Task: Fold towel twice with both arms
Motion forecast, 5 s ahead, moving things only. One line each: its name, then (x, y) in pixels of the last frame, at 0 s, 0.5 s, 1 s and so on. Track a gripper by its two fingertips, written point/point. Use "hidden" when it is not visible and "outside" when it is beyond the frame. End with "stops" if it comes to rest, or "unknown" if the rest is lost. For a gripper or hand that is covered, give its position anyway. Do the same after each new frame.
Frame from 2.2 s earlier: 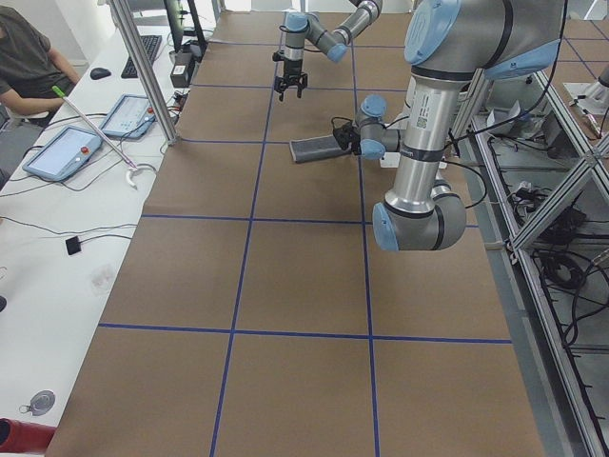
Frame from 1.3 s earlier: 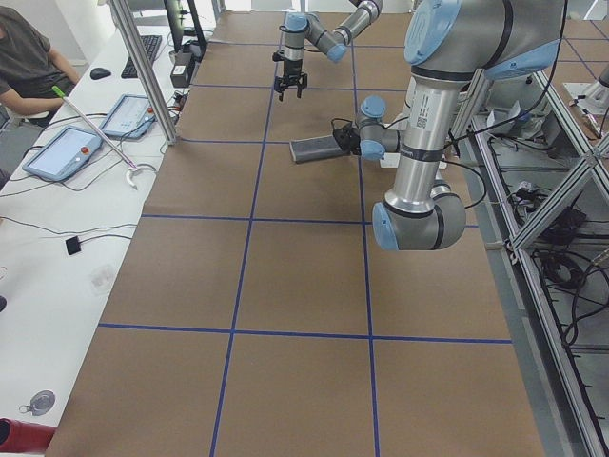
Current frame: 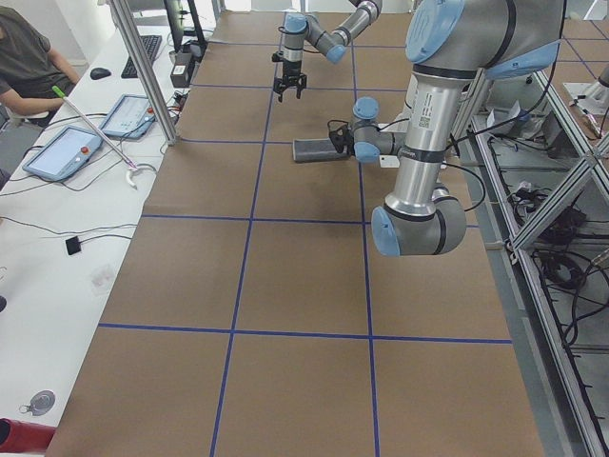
grey towel: (321, 150) (316, 150) (311, 150) (306, 150) (304, 149) (301, 147) (296, 145) (291, 143) (287, 141) (283, 139) (282, 134)
robot's left gripper: (349, 153)/(349, 153) (341, 154)/(341, 153) (331, 157)/(331, 157) (327, 159)/(327, 158) (323, 158)/(323, 157) (319, 145)/(319, 144) (303, 135)/(303, 135) (285, 131)/(285, 130) (280, 127)/(280, 127) (280, 123)/(279, 123) (280, 118)/(280, 118)
robot's right gripper: (282, 102)/(298, 100) (281, 102)/(298, 99) (280, 101)/(296, 98) (279, 100)/(296, 98) (279, 100)/(295, 98) (277, 99)/(294, 97) (271, 87)/(288, 85) stops

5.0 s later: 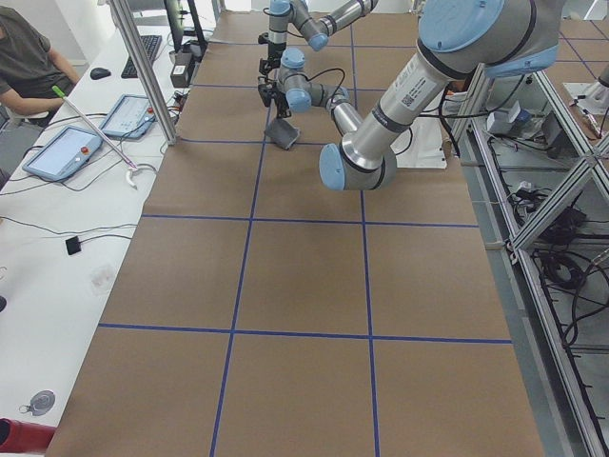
robot's left gripper: (279, 118)/(279, 117) (284, 110)/(284, 110) (285, 114)/(285, 114) (277, 114)/(277, 114) (275, 116)/(270, 104) (273, 109)/(264, 91) (267, 124)/(258, 105) (261, 135)/(251, 115) (259, 136)/(249, 116) (259, 137)/(249, 118) (259, 143)/(249, 123)
robot's right gripper: (268, 84)/(285, 81) (267, 82)/(283, 80) (267, 83)/(283, 80) (267, 83)/(283, 80) (266, 83)/(283, 80) (264, 84)/(281, 81) (256, 91)/(274, 91) (255, 107)/(273, 109) (255, 115)/(273, 116) (263, 120)/(276, 115) (272, 121)/(279, 115)

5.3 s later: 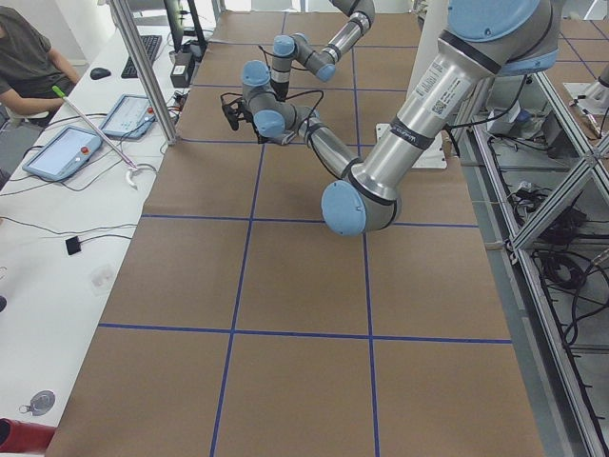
robot's right gripper: (274, 122)/(279, 117) (278, 118)/(283, 113) (284, 123)/(292, 119) (289, 126)/(297, 123) (291, 127)/(297, 125) (293, 128)/(297, 126) (295, 127)/(295, 127) (293, 125)/(293, 125) (295, 123)/(295, 123) (298, 121)/(298, 121) (301, 122)/(301, 122)

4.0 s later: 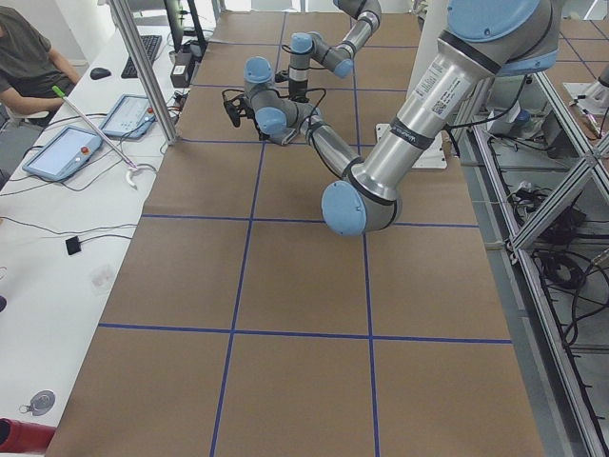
robot's left gripper: (261, 139)/(251, 119) (261, 137)/(251, 118) (261, 137)/(251, 117) (262, 137)/(251, 117) (262, 137)/(252, 117) (262, 137)/(251, 117) (257, 146)/(248, 125) (250, 175)/(249, 154) (244, 223)/(253, 202) (246, 264)/(258, 239) (246, 291)/(259, 264)
robot's right gripper: (295, 122)/(295, 122) (298, 121)/(298, 121) (301, 122)/(301, 122) (303, 123)/(303, 123) (306, 125)/(307, 124) (302, 116)/(312, 112) (284, 94)/(297, 90) (273, 74)/(282, 67) (273, 52)/(279, 45) (282, 35)/(284, 28) (287, 31)/(288, 24)

